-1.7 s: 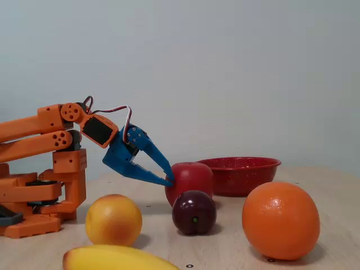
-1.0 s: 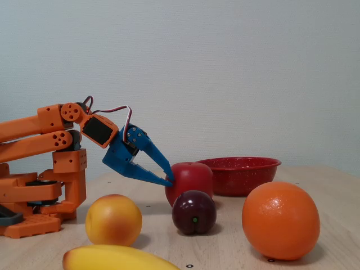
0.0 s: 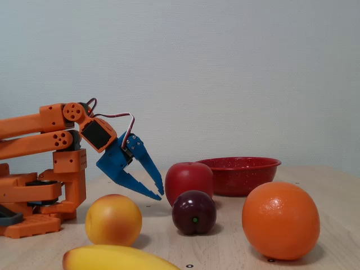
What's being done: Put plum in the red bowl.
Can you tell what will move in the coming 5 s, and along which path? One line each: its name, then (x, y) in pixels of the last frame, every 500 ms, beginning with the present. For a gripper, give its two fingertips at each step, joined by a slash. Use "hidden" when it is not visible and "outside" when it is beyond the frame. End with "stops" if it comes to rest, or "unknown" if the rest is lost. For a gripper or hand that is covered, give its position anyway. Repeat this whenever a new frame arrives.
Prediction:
gripper: (160, 200)/(160, 200) (168, 167)/(168, 167) (170, 154)/(170, 154) (176, 161)/(187, 157) (166, 173)/(208, 170) (156, 182)/(218, 186) (160, 185)/(221, 189) (150, 192)/(208, 196) (153, 198)/(209, 198) (162, 214)/(218, 211) (166, 224)/(221, 219)

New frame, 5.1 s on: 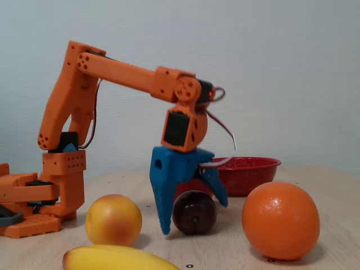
dark purple plum: (194, 213) (194, 213) (195, 213) (196, 212) (198, 212) (201, 202) (206, 187) (218, 153) (228, 116) (225, 94) (228, 99)
gripper: (166, 225)/(220, 221) (170, 227)/(220, 222) (173, 228)/(224, 222) (174, 229)/(224, 223) (183, 234)/(216, 227) (178, 224)/(212, 220) (180, 211)/(217, 208) (201, 175)/(240, 170) (220, 136)/(253, 126) (214, 113)/(237, 99) (219, 118)/(240, 103)

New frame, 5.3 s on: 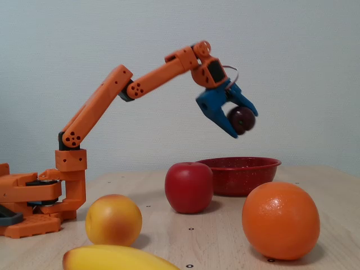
dark purple plum: (241, 120) (240, 149) (239, 168) (238, 173) (246, 176) stops
gripper: (234, 135)/(254, 119) (233, 170)/(252, 156) (234, 183)/(251, 168) (232, 184)/(248, 170) (226, 185)/(245, 171) (223, 160)/(240, 147) (226, 138)/(227, 137) (221, 109)/(221, 109) (183, 105)/(183, 105) (146, 144)/(146, 144) (164, 187)/(164, 187)

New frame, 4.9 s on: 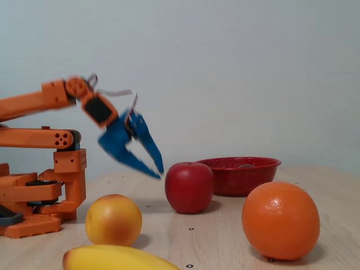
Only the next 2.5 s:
gripper: (159, 177)/(159, 177) (174, 199)/(174, 199) (166, 206)/(166, 206) stops

